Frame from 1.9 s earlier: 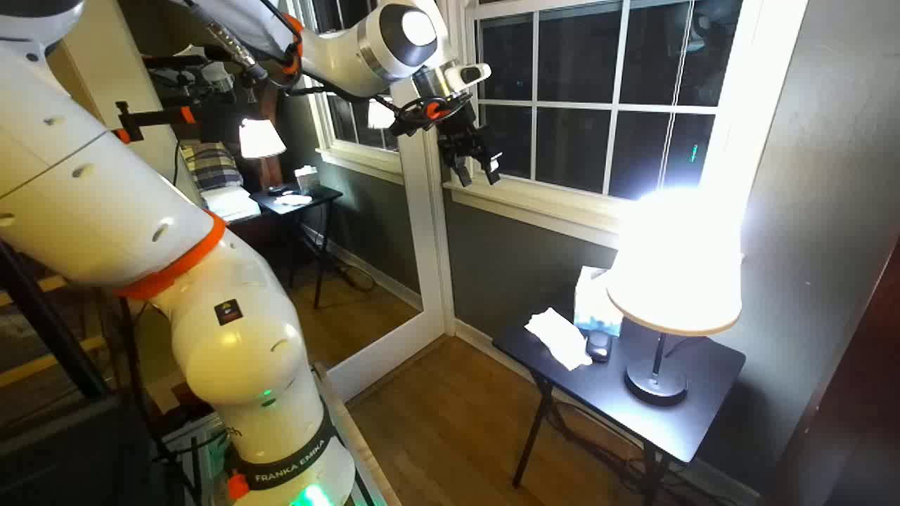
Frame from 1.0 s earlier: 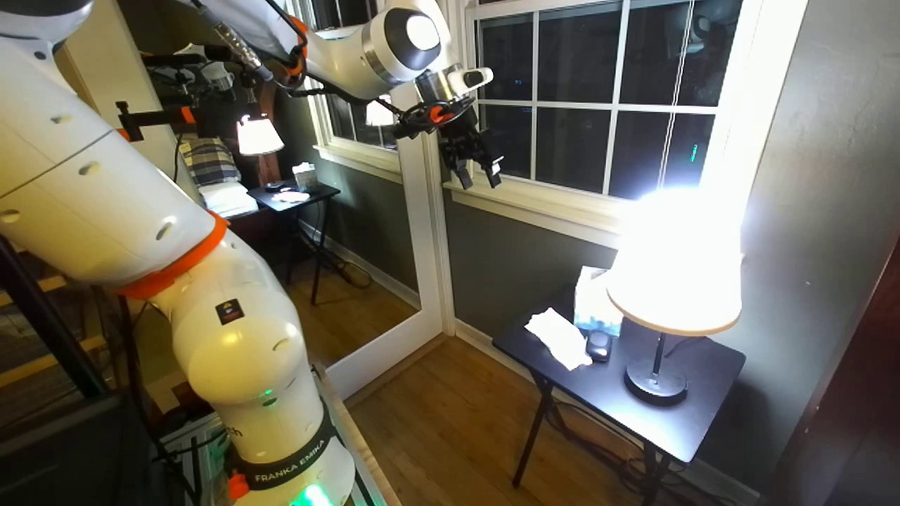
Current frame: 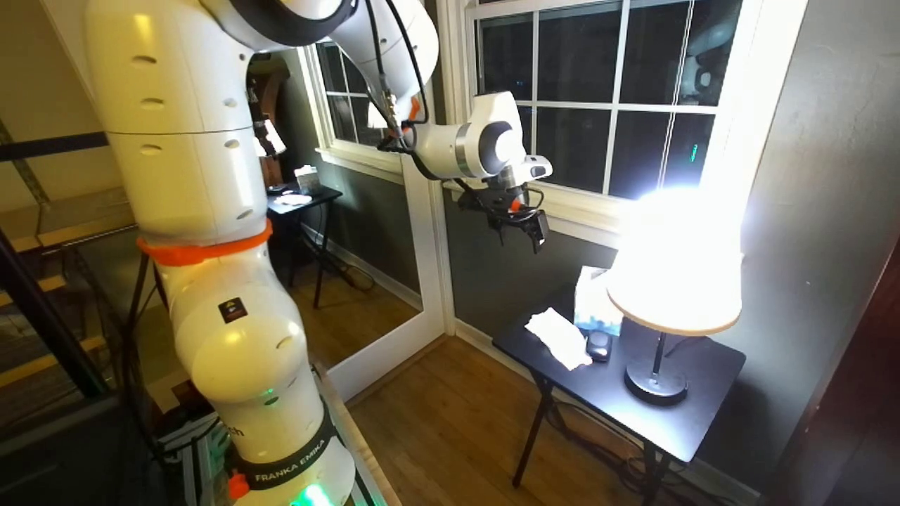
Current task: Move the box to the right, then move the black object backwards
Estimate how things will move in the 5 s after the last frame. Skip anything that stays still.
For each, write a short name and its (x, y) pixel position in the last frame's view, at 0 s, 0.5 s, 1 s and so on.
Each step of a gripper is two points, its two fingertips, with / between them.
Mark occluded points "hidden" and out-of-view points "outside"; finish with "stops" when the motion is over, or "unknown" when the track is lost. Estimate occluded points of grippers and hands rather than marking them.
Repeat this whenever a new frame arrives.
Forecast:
white and blue tissue box: (600, 301) (600, 301) (600, 301) (600, 301) (600, 301) (600, 301) (600, 301) (606, 302) (622, 307) (638, 311) (648, 313)
gripper: (539, 252)/(509, 246) (561, 276)/(529, 268) (567, 283)/(543, 269) (563, 282)/(541, 267) (543, 287)/(533, 270) (544, 293)/(545, 276) (566, 295)/(572, 277) (579, 296)/(590, 278) (598, 296)/(612, 279) (617, 305)/(636, 290) (619, 305)/(640, 290)

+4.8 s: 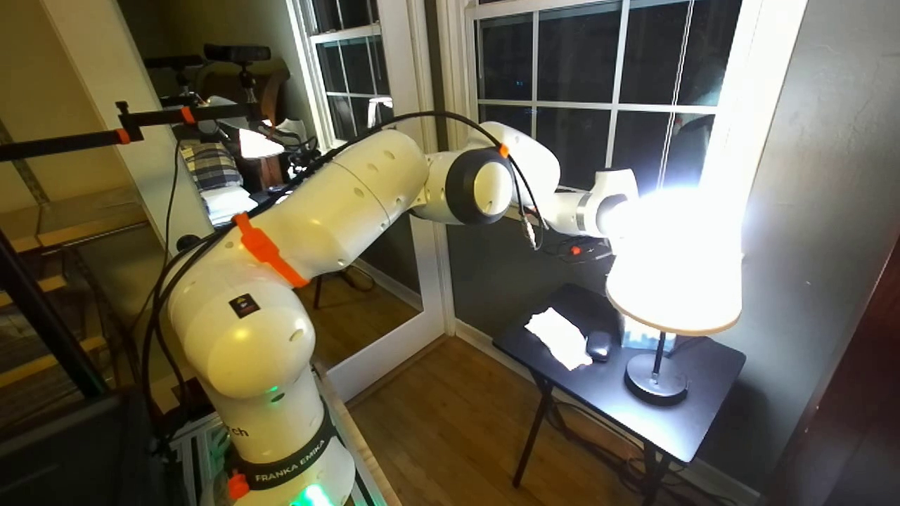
table lamp with white shade: (674, 288) (674, 288) (674, 288) (674, 288) (674, 288) (674, 288) (679, 289) (696, 292) (699, 293) stops
gripper: (622, 308)/(643, 293) (602, 295)/(618, 280) (584, 293)/(588, 275) (598, 310)/(592, 290) (593, 312)/(585, 294) (597, 320)/(577, 307) (613, 327)/(585, 318) (616, 340)/(584, 332) (613, 348)/(580, 339) stops

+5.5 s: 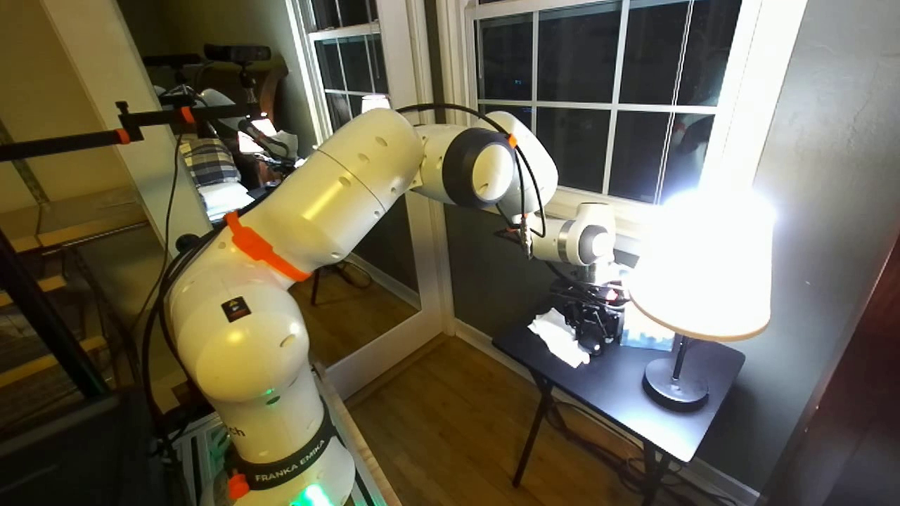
black computer mouse: (591, 340) (587, 336) (584, 333) (584, 333) (584, 333) (583, 333) (580, 325) (574, 306) (568, 291) stops
gripper: (607, 350)/(583, 344) (604, 343)/(573, 333) (601, 337)/(571, 323) (604, 337)/(576, 321) (606, 334)/(579, 317) (602, 338)/(581, 324) (600, 339)/(581, 326) (592, 320)/(574, 308) (578, 298)/(566, 285) (570, 292)/(567, 279) (577, 295)/(582, 282)

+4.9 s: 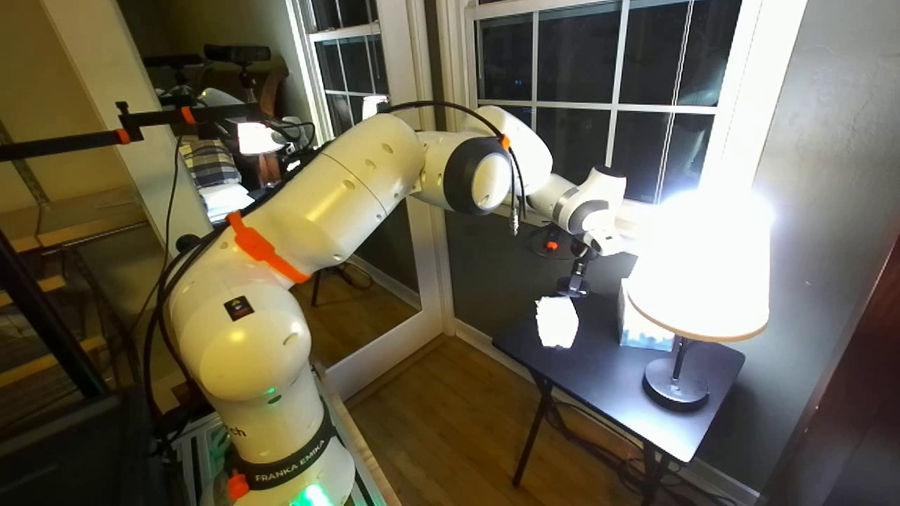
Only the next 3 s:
gripper: (575, 294)/(578, 281) (579, 294)/(589, 283) (581, 296)/(595, 287) (576, 300)/(594, 288) (575, 292)/(589, 277) (574, 278)/(576, 259) (575, 268)/(564, 248)

